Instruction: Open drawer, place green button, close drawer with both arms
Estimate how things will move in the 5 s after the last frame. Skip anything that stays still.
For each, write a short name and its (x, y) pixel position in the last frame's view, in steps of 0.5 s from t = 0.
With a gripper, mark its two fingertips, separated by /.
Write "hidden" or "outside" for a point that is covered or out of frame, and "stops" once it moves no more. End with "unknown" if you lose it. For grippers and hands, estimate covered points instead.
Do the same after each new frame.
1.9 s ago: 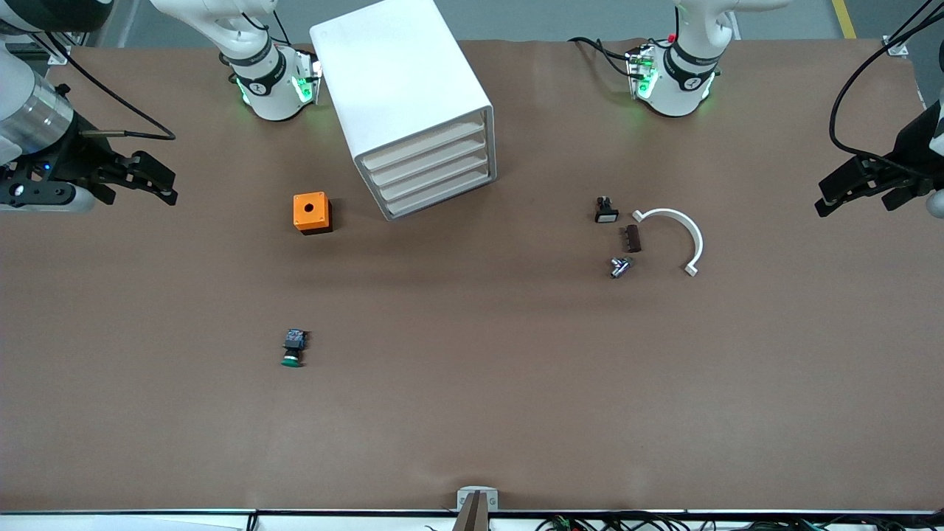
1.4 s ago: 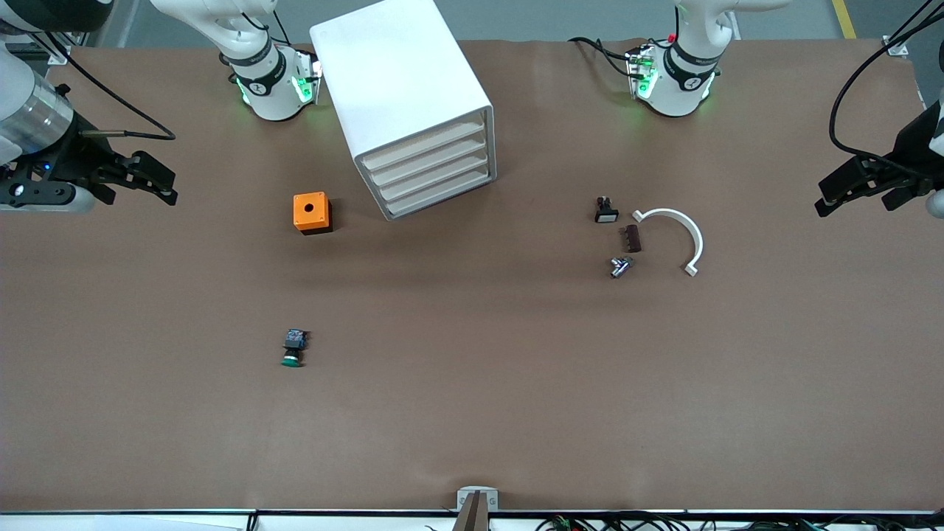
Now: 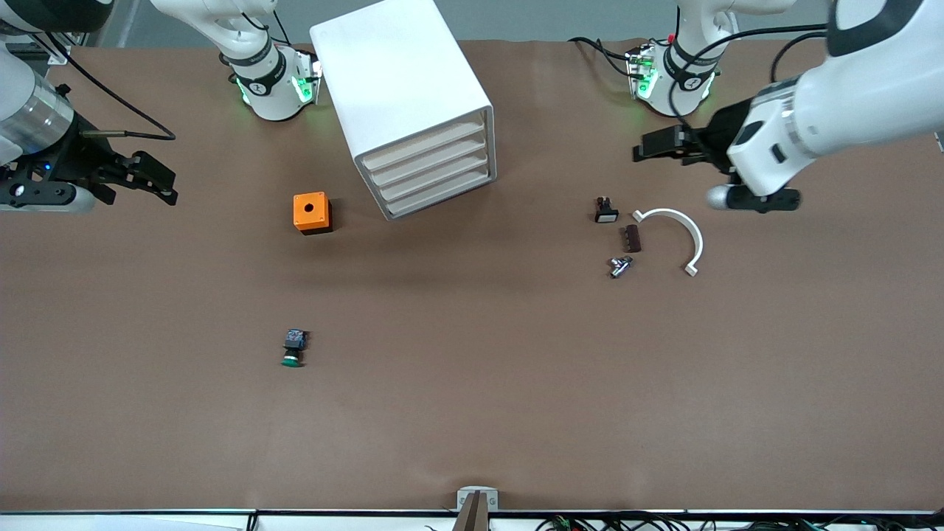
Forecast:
robot's left gripper: (632, 155)/(677, 158) (542, 164)/(578, 154) (484, 181)/(519, 154) (449, 213)/(477, 177) (446, 221)/(463, 183) (456, 228)/(463, 191) (460, 210)/(463, 179) (462, 205)/(462, 179) (463, 198)/(463, 176) (460, 188)/(460, 176) (461, 177)/(460, 168)

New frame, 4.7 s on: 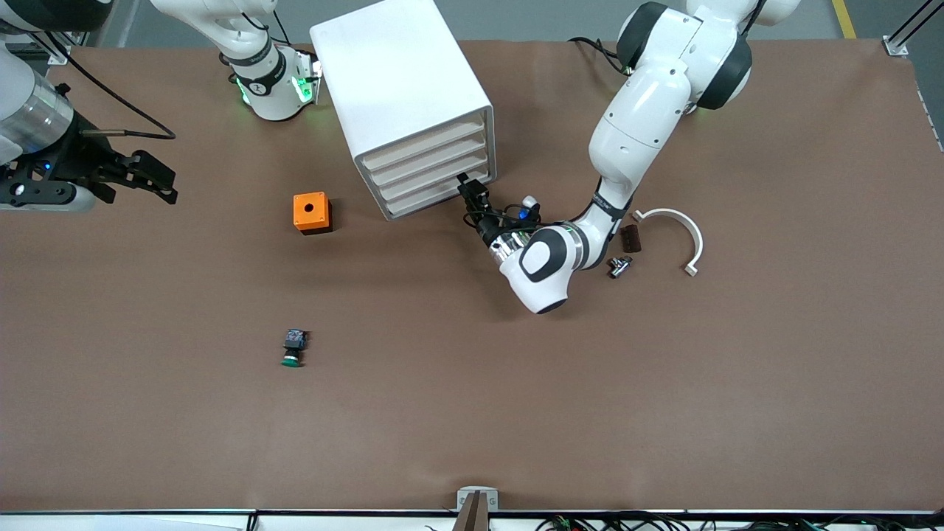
green push button: (295, 348) (295, 348) (295, 348) (295, 348) (295, 348) (295, 348) (295, 348) (302, 336) (341, 300) (385, 265) (413, 241)
white drawer: (419, 153) (419, 153) (419, 153) (419, 153) (419, 153) (421, 157) (428, 169) (438, 190) (444, 202) stops
robot's left gripper: (459, 183)/(459, 173) (463, 174)/(462, 165) (459, 164)/(458, 155) (457, 152)/(456, 147) (458, 150)/(458, 148) (461, 155)/(461, 153) (472, 175)/(472, 173) (481, 195)/(480, 194) (491, 215)/(491, 212) (489, 231)/(489, 216) (488, 263)/(498, 231)
robot's right gripper: (115, 198)/(173, 199) (115, 198)/(173, 199) (130, 211)/(185, 211) (193, 295)/(239, 297) (265, 327)/(303, 336) (272, 339)/(307, 349) (288, 338)/(306, 343) (291, 329)/(307, 335) (338, 286)/(353, 295) (416, 231)/(430, 243) (449, 203)/(461, 216)

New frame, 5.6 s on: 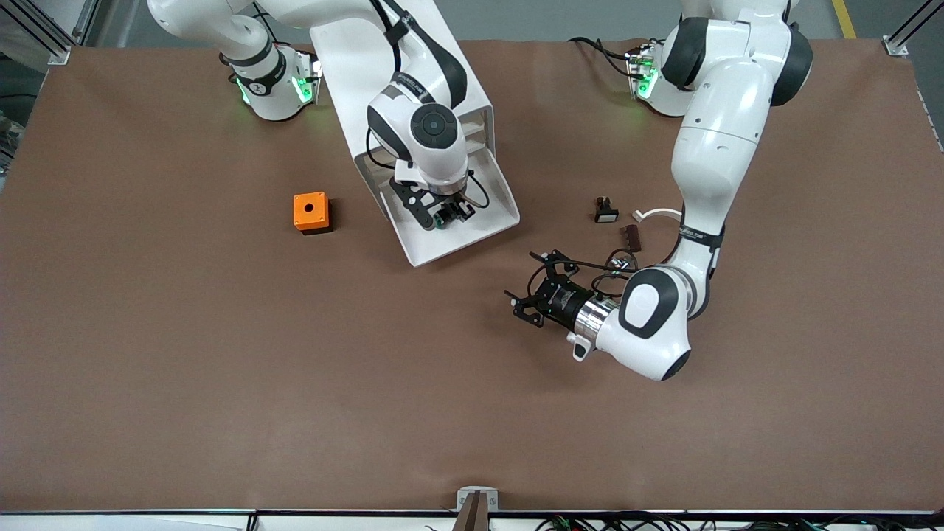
white drawer: (444, 202) (444, 202) (444, 202) (444, 202) (444, 202) (444, 202) (443, 201) (439, 194) (432, 179) (423, 162) (419, 155)
robot's left gripper: (506, 290)/(529, 255) (526, 313)/(552, 282) (521, 329)/(552, 302) (508, 327)/(542, 303) (490, 311)/(524, 289) (468, 290)/(503, 271) (457, 268)/(492, 251) (448, 250)/(483, 235) (436, 236)/(470, 221) (424, 217)/(458, 201) (417, 205)/(450, 187)
robot's right gripper: (445, 198)/(458, 213) (419, 208)/(448, 237) (301, 242)/(342, 264) (175, 237)/(225, 246) (109, 232)/(162, 236) (111, 230)/(165, 233) (95, 225)/(151, 227) (104, 205)/(159, 207) (83, 192)/(139, 196) (89, 185)/(147, 186) (83, 185)/(141, 187)

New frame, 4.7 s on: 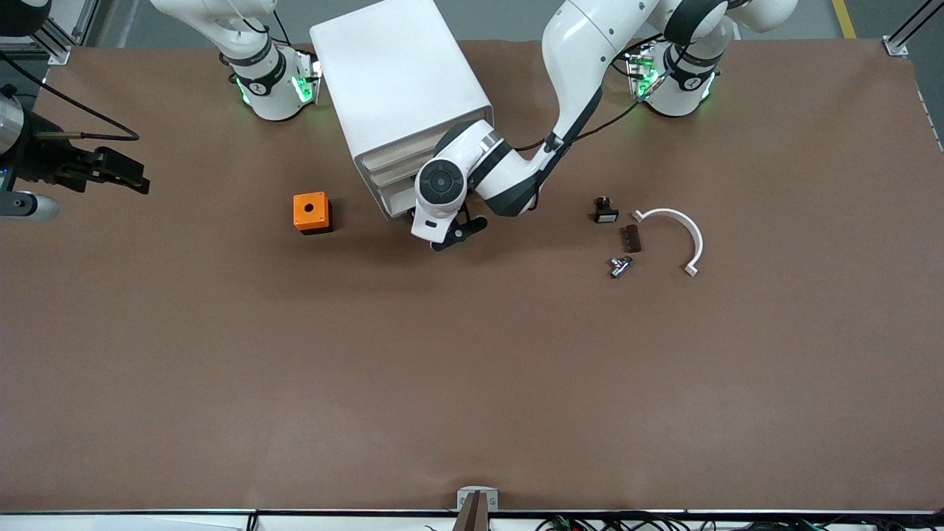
robot's left gripper: (422, 213)/(455, 196) (416, 202)/(448, 183) (415, 200)/(446, 181) (413, 204)/(445, 184) (419, 221)/(455, 199) (474, 214)/(517, 193) (584, 199)/(633, 185) (698, 198)/(749, 191) (750, 207)/(800, 200) (767, 205)/(820, 196) (767, 187)/(821, 179)
robot's right gripper: (87, 186)/(145, 188) (82, 183)/(140, 185) (77, 176)/(136, 178) (75, 178)/(135, 178) (63, 184)/(124, 180) stops

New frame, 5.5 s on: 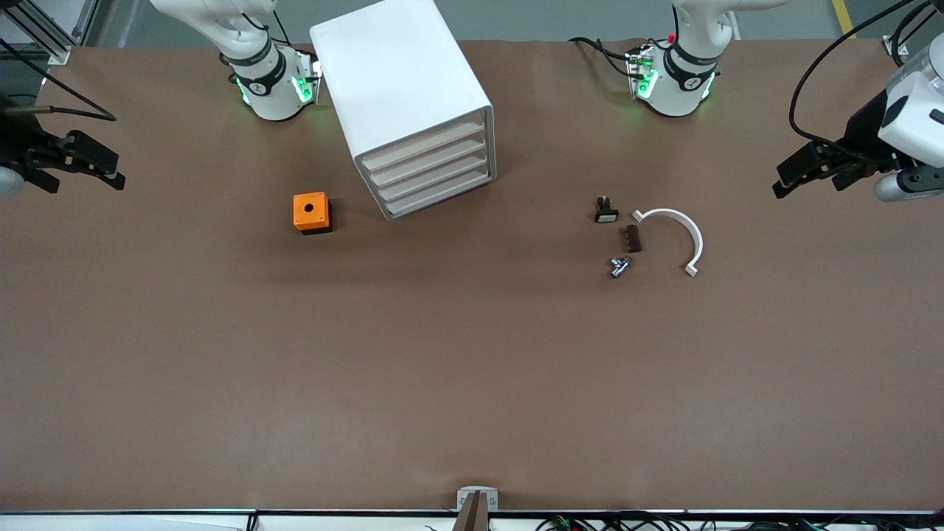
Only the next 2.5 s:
robot's left gripper: (778, 194)/(832, 187) (785, 222)/(840, 215) (790, 223)/(847, 219) (792, 221)/(850, 219) (796, 214)/(855, 212) (796, 214)/(856, 212)

